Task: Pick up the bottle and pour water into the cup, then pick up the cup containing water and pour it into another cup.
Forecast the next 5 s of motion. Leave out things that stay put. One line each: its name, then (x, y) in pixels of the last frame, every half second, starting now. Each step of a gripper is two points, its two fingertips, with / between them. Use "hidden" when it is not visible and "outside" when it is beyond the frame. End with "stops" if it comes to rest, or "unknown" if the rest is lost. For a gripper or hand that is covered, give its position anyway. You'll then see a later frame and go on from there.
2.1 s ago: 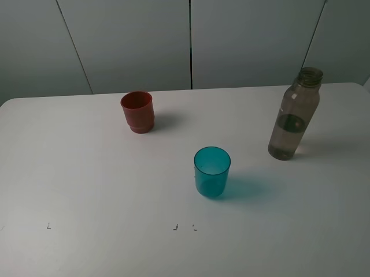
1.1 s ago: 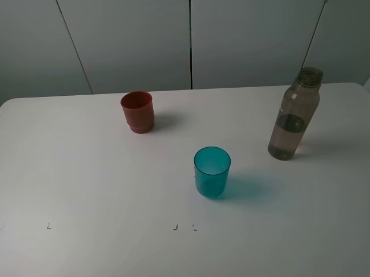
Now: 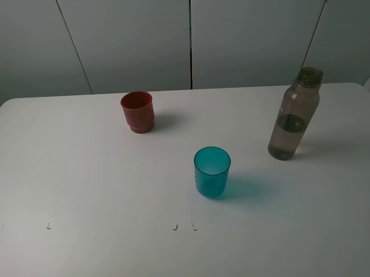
black robot gripper: outside outside outside outside outside (298, 152)/(349, 136) (292, 157)/(341, 143) (283, 156)/(329, 142) (275, 145)/(319, 134) (268, 132)/(310, 125) (264, 123)/(307, 117)

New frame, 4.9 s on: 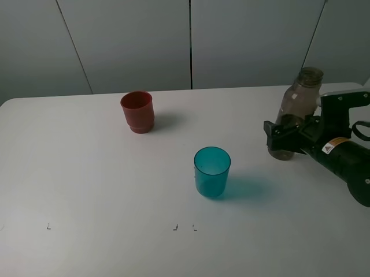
smoky translucent bottle: (294, 115) (294, 115) (294, 115) (294, 115) (293, 114) (292, 114) (286, 110) (280, 106) (275, 104) (270, 105) (266, 108)
black robot gripper: (265, 122)/(307, 117) (263, 125)/(305, 120) (264, 122)/(305, 119) (263, 116)/(305, 114) (268, 116)/(302, 114) (268, 116)/(301, 114) (262, 116)/(293, 107) (256, 116)/(286, 100) (251, 116)/(280, 96) (248, 117)/(275, 95) (247, 121)/(269, 94)

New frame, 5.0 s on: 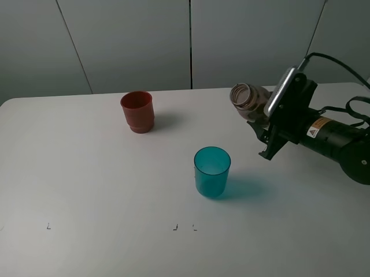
smoky translucent bottle: (265, 108) (263, 110) (262, 113) (262, 113) (261, 113) (260, 113) (256, 114) (254, 114) (253, 115) (252, 112) (252, 110)
black robot gripper: (247, 122)/(269, 94) (253, 126)/(263, 93) (255, 128)/(260, 93) (257, 128)/(258, 93) (257, 127)/(258, 92) (257, 127)/(256, 92) (254, 128)/(251, 94) (253, 129)/(249, 94) (253, 129)/(247, 94) (253, 125)/(246, 91) (255, 122)/(245, 88)

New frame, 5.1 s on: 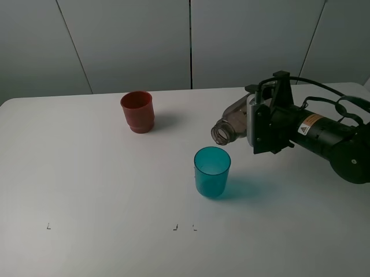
smoky translucent bottle: (252, 110) (252, 107) (253, 105) (254, 103) (255, 102) (255, 101) (255, 101) (255, 101) (254, 101) (253, 102) (256, 99)
black robot gripper: (255, 122)/(245, 88) (257, 119)/(245, 86) (258, 116)/(245, 83) (260, 114)/(245, 81) (260, 113)/(246, 80) (261, 112)/(246, 79) (261, 112)/(246, 79) (261, 111)/(245, 79) (259, 111)/(245, 78) (254, 113)/(245, 79) (243, 111)/(256, 80)

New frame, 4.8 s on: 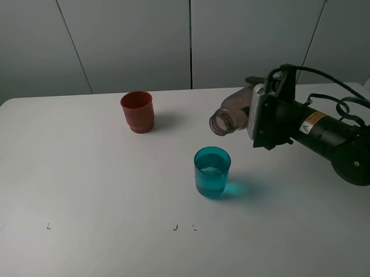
smoky translucent bottle: (253, 104) (260, 93) (273, 70) (272, 68) (266, 72) (261, 77) (260, 79) stops
black robot gripper: (250, 116)/(246, 80) (237, 106)/(268, 80) (248, 80)/(281, 68) (248, 77)/(280, 69) (245, 80)/(275, 74) (242, 84)/(270, 78) (240, 87)/(270, 82) (238, 90)/(271, 85) (238, 94)/(273, 88) (240, 107)/(276, 96) (240, 137)/(272, 117)

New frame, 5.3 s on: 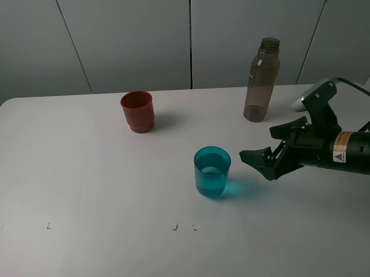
black robot gripper: (240, 154)/(270, 129) (236, 176)/(260, 144) (231, 188)/(251, 153) (226, 193)/(242, 157) (219, 192)/(230, 152) (211, 190)/(222, 149) (205, 188)/(216, 147) (198, 189)/(211, 148) (193, 191)/(207, 151) stops

